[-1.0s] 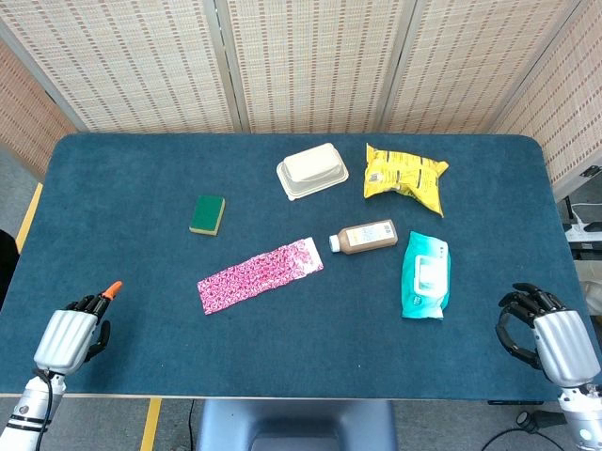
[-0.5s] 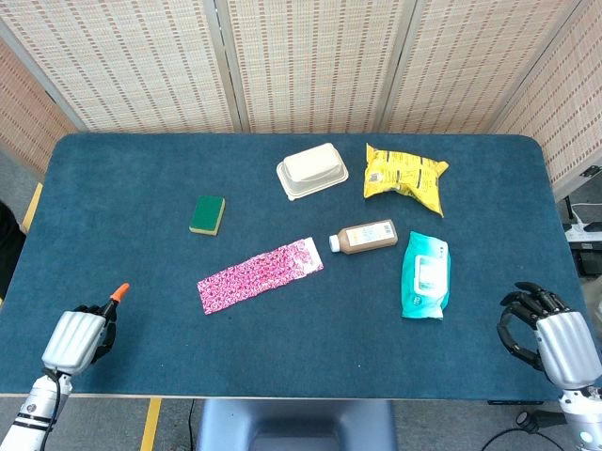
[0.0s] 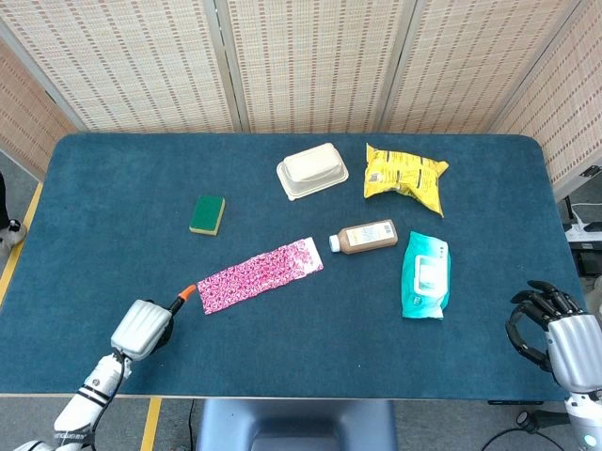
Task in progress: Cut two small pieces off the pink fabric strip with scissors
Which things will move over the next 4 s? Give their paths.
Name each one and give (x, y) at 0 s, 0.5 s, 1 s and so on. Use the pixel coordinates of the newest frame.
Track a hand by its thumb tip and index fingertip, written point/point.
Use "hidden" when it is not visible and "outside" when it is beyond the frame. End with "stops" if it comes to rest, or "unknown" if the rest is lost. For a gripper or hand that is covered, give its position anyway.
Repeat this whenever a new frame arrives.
pink patterned card: (212, 295) (212, 295) (211, 295) (190, 292) (158, 286) (145, 284) stops
pink patterned card: (219, 291) (219, 291) (219, 291) (219, 291) (219, 291) (219, 291) (219, 291) (217, 291) (198, 303)
left robot hand: (170, 319)/(195, 287) (190, 315)/(214, 287) (194, 321)/(217, 299) (172, 321)/(195, 298) (144, 317)/(164, 290) (152, 309)/(171, 276) (196, 318)/(220, 290) (201, 322)/(223, 298) (181, 331)/(202, 310)

